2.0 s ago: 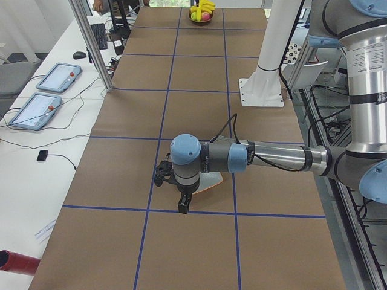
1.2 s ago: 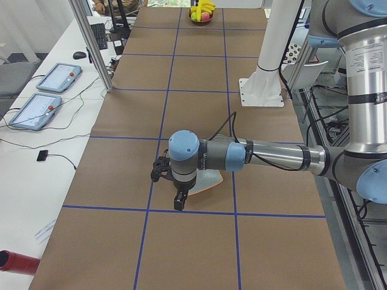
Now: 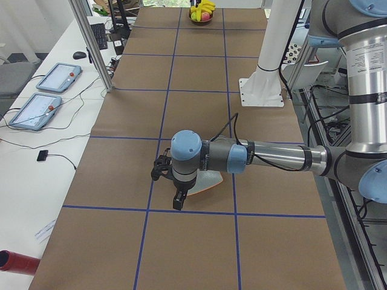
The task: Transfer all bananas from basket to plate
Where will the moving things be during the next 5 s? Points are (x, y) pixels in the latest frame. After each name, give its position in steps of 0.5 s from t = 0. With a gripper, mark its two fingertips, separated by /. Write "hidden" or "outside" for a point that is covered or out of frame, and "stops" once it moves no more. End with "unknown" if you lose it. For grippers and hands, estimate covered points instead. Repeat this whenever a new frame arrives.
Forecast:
yellow banana: (199, 11) (198, 10) (197, 10) (196, 9) (188, 7) (178, 3) (171, 10) (172, 25) (179, 42) (186, 58) (185, 59)
robot's left gripper: (180, 206)/(188, 186) (181, 205)/(189, 184) (181, 204)/(189, 184) (181, 204)/(189, 184) (179, 203)/(187, 182) (153, 183)/(167, 166) (140, 160)/(155, 145) (143, 127)/(153, 112) (155, 101)/(158, 84) (166, 85)/(166, 68) (175, 73)/(173, 57)
robot's right gripper: (198, 9)/(192, 4) (204, 11)/(197, 7) (204, 12)/(199, 9) (202, 11)/(199, 9) (196, 4)/(193, 2) (183, 0)/outside (173, 12)/(171, 10) (170, 27)/(169, 25) (173, 44)/(172, 43) (178, 56)/(177, 55) (181, 58)/(180, 58)

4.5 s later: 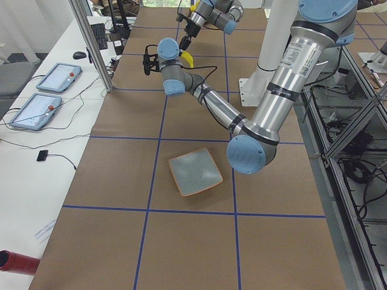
yellow banana: (186, 59) (185, 59) (183, 59) (182, 59) (184, 58) (186, 59) (187, 82) (189, 105) (189, 128) (190, 152) (190, 171)
robot's left gripper: (166, 85)/(166, 68) (176, 73)/(173, 57) (180, 66)/(178, 49) (179, 64)/(177, 49) (178, 62)/(177, 55) (177, 61)/(176, 55) (178, 74)/(176, 68) (179, 100)/(177, 93) (187, 134)/(186, 127) (185, 160)/(184, 154) (180, 171)/(180, 161)
robot's right gripper: (178, 56)/(177, 55) (181, 58)/(180, 58) (183, 59)/(182, 59) (187, 59)/(185, 60) (187, 57)/(185, 58) (186, 53)/(182, 54) (176, 49)/(174, 48) (168, 36)/(168, 32) (169, 24)/(167, 19) (174, 15)/(170, 9) (175, 13)/(171, 8)

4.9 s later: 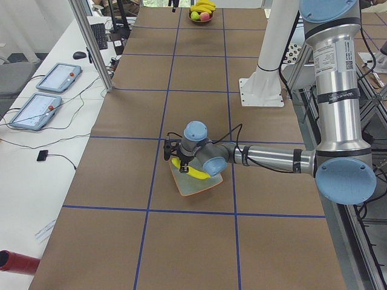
robot's left gripper: (181, 170)/(181, 162) (176, 175)/(177, 158) (175, 164)/(177, 147) (174, 159)/(176, 142) (173, 155)/(176, 138) (172, 153)/(176, 137) stops
robot's right gripper: (174, 13)/(171, 8) (175, 13)/(171, 8) (180, 8)/(176, 3) (187, 2)/outside outside (204, 4)/outside (205, 4)/(207, 0) (205, 4)/(207, 0) stops

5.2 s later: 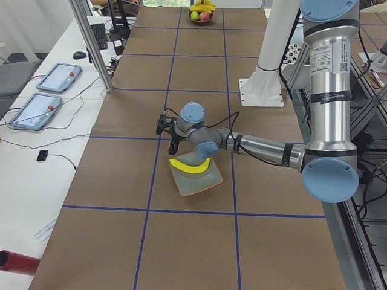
yellow banana: (204, 2) hidden hidden hidden hidden hidden hidden (171, 36) (174, 39) (177, 42) (179, 45)
robot's left gripper: (170, 152)/(174, 136) (170, 152)/(174, 136) (170, 151)/(174, 134) (164, 132)/(170, 116) (166, 104)/(172, 89) (174, 78)/(177, 63) (181, 63)/(185, 47) (188, 57)/(192, 41) (191, 57)/(195, 40) (193, 57)/(197, 41) (197, 51)/(199, 43)
robot's right gripper: (204, 6)/(205, 4) (201, 2)/outside outside outside outside (171, 5)/(173, 6) (166, 23)/(169, 25) (173, 38)/(175, 41) (180, 43)/(183, 45) stops

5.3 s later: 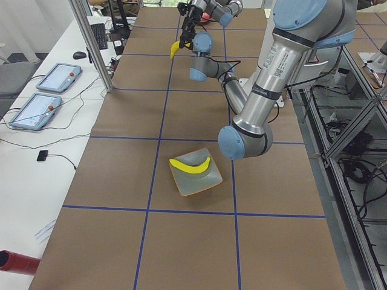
yellow banana: (180, 47) (176, 69) (172, 93) (171, 126) (177, 157) (181, 173) (187, 174) (192, 174) stops
robot's left gripper: (197, 51)/(199, 45) (195, 65)/(197, 59) (187, 96)/(189, 89) (186, 131)/(188, 125) (191, 165)/(194, 159) (194, 181)/(198, 175) (193, 182)/(202, 169) (191, 171)/(201, 157) (188, 166)/(199, 153) (187, 165)/(197, 151) (185, 162)/(196, 149)
robot's right gripper: (181, 40)/(184, 44) (173, 31)/(178, 37) (169, 31)/(174, 32) (173, 25)/(176, 22) (180, 17)/(180, 12) (182, 13)/(182, 8) (182, 13)/(182, 8) (184, 12)/(184, 7) (191, 7)/(189, 3) (195, 7)/(194, 1) (196, 8)/(196, 3)

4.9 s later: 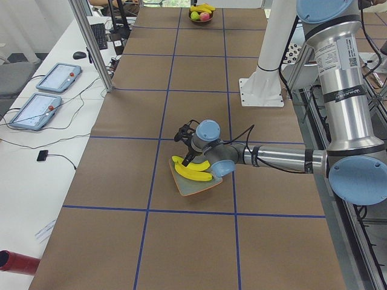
yellow banana: (201, 9) (201, 9) (200, 9) (199, 8) (196, 6) (191, 3) (184, 7) (176, 17) (172, 27) (175, 37) (176, 42)
robot's left gripper: (186, 163)/(196, 149) (184, 161)/(195, 148) (184, 160)/(194, 147) (184, 161)/(194, 148) (184, 161)/(195, 148) (180, 154)/(190, 140) (172, 135)/(181, 121) (173, 101)/(180, 87) (182, 73)/(189, 59) (188, 64)/(196, 50) (192, 63)/(199, 48)
robot's right gripper: (196, 8)/(196, 3) (197, 12)/(197, 7) (197, 14)/(197, 10) (195, 13)/(196, 10) (193, 7)/(193, 4) outside (177, 5)/(178, 4) (167, 15)/(169, 15) (165, 26)/(168, 27) (169, 38)/(171, 40) (177, 45)/(179, 47)

